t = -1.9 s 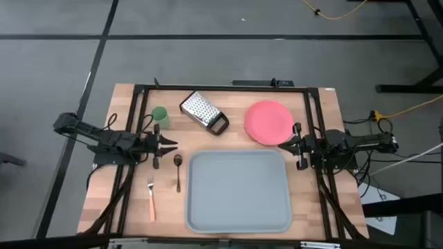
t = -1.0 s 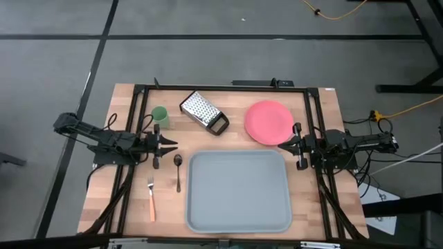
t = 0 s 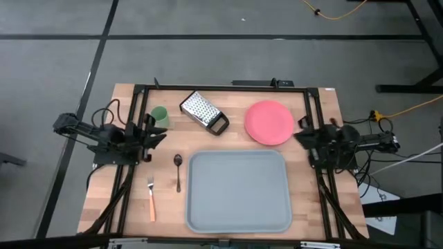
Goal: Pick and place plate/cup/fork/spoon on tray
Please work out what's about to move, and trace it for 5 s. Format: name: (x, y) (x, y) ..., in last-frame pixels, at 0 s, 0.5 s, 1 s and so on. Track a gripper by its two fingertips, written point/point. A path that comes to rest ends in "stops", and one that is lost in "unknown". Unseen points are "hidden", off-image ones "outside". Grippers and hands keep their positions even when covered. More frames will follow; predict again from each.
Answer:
robot's left gripper: (166, 130)/(166, 135) (166, 125)/(166, 129) (166, 125)/(167, 129) (166, 125)/(167, 129) (167, 123)/(168, 128) stops
robot's right gripper: (297, 135)/(296, 134) (281, 106)/(282, 105) (269, 115)/(269, 115) (269, 126)/(270, 125) (282, 140)/(285, 136) (283, 148)/(285, 143) (258, 146)/(260, 141) (247, 127)/(251, 124) (249, 133)/(253, 130) (246, 135)/(250, 132) (240, 133)/(244, 130)

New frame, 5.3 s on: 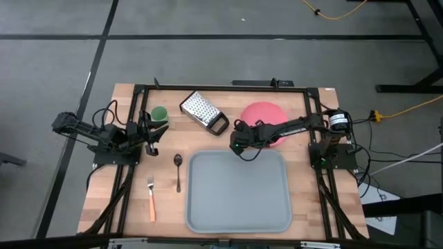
pink plate: (264, 124) (264, 124) (267, 117) (248, 130) (236, 168) (236, 187) (239, 188) (240, 189) stops
robot's right gripper: (242, 136)/(245, 133) (248, 140)/(251, 137) (255, 131)/(255, 131) (242, 134)/(242, 134) (236, 192)/(236, 192) (236, 210)/(236, 210) (239, 215)/(240, 213) (240, 216)/(240, 215) (240, 216)/(240, 214) (237, 222)/(237, 217) (229, 224)/(229, 220)

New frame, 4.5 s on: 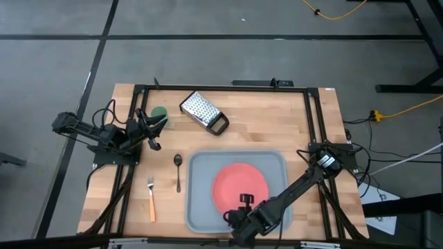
robot's left gripper: (165, 115)/(167, 118) (165, 115)/(167, 118) (165, 115)/(167, 118) (165, 114)/(167, 118) (164, 113)/(166, 116) (160, 105)/(163, 108) (161, 106)/(164, 108) (169, 107)/(171, 109) (171, 105)/(173, 107) (174, 108)/(176, 110) (167, 106)/(170, 108)
robot's right gripper: (237, 222)/(237, 217) (229, 224)/(229, 220) (238, 176)/(240, 173) (251, 142)/(254, 139) (283, 120)/(287, 119) (272, 131)/(275, 130) (276, 129)/(280, 128) (271, 139)/(274, 137) (263, 158)/(263, 154) stops

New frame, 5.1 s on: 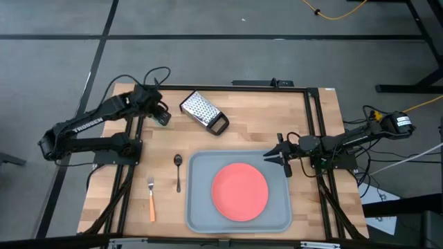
green cup: (161, 117) hidden hidden hidden (177, 116) hidden hidden hidden hidden hidden hidden
robot's left gripper: (162, 108)/(165, 109) (162, 115)/(164, 117) (165, 117)/(167, 119) (165, 119)/(167, 121) (174, 118)/(174, 118) (195, 150)/(195, 150) (203, 172)/(203, 172) stops

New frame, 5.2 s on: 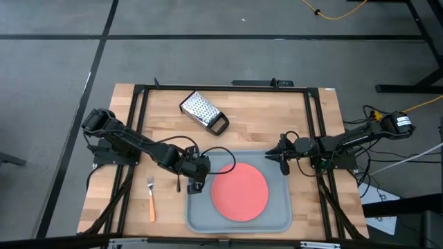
robot's left gripper: (205, 170)/(205, 175) (205, 171)/(205, 176) (205, 169)/(205, 175) (206, 172)/(206, 179) (182, 179)/(183, 185) (172, 170)/(173, 176) (167, 174)/(171, 180) (155, 183)/(160, 185) (154, 199)/(160, 200) (150, 197)/(155, 199) (145, 195)/(151, 196)
robot's right gripper: (265, 157)/(265, 154) (265, 157)/(266, 154) (265, 157)/(266, 154) (265, 157)/(266, 154) (265, 158)/(265, 155) (266, 162)/(266, 159) (264, 160)/(264, 157) (265, 163)/(264, 160) stops

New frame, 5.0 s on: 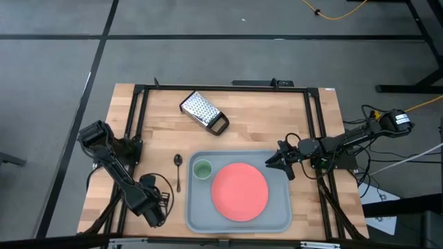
robot's left gripper: (145, 195)/(151, 196) (149, 195)/(155, 195) (149, 197)/(154, 197) (154, 195)/(155, 195) (169, 195)/(170, 195) (184, 204)/(186, 204) (198, 202)/(199, 202) (200, 199)/(201, 199) (202, 199)/(203, 199) stops
robot's right gripper: (266, 166)/(265, 163) (266, 167)/(265, 164) (266, 167)/(265, 164) (266, 167)/(265, 164) (266, 167)/(265, 164) (267, 169)/(266, 166) (268, 172)/(267, 169) (269, 172)/(267, 169) stops

